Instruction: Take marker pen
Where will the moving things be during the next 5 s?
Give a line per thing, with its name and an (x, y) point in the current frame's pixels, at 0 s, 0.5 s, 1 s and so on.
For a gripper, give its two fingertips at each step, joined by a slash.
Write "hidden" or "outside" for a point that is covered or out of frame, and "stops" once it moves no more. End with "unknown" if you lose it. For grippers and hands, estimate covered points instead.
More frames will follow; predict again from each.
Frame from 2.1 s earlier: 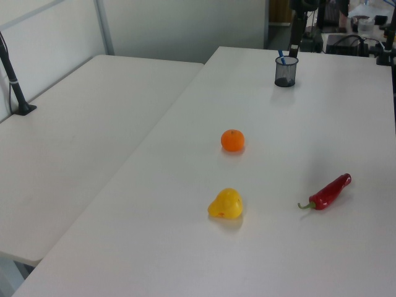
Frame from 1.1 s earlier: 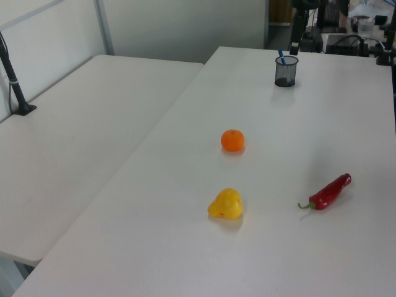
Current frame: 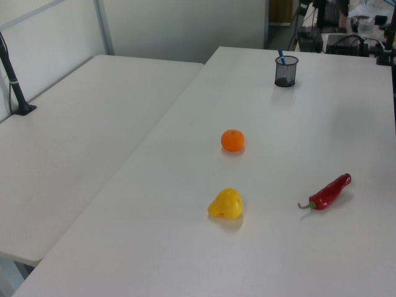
blue and white marker pen: (285, 66) (285, 66) (285, 66) (285, 66) (285, 66) (284, 66) (284, 67) (286, 56) (294, 37) (303, 25) (306, 50)
gripper: (316, 6)/(303, 14) (319, 12)/(304, 19) (310, 30)/(293, 36) (302, 40)/(285, 45) (290, 46)/(273, 50) (282, 50)/(268, 54) (277, 52)/(274, 53) (279, 43)/(276, 44) (290, 12)/(287, 12) (293, 9)/(290, 10) (286, 38)/(284, 40)

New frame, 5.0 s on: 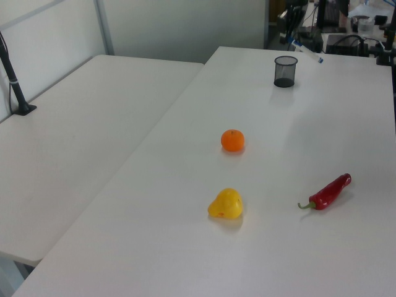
blue and white marker pen: (306, 51) (297, 83) (288, 125) (281, 150) (273, 162) (267, 171) stops
gripper: (286, 41)/(283, 42) (272, 80)/(270, 82) (263, 124)/(261, 127) (256, 149)/(255, 152) (249, 153)/(247, 157) (251, 146)/(244, 159) (258, 116)/(247, 130) (294, 74)/(283, 87) (322, 46)/(313, 57) (325, 54)/(319, 63) (312, 61)/(306, 70)

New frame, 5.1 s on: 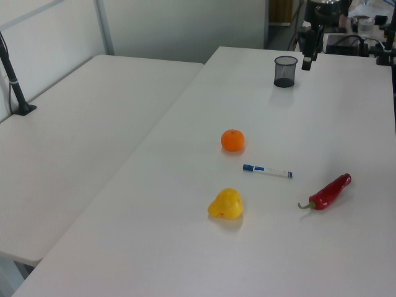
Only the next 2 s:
gripper: (312, 60)/(306, 69) (316, 62)/(311, 71) (310, 52)/(303, 60) (308, 47)/(301, 55) (306, 51)/(300, 60)

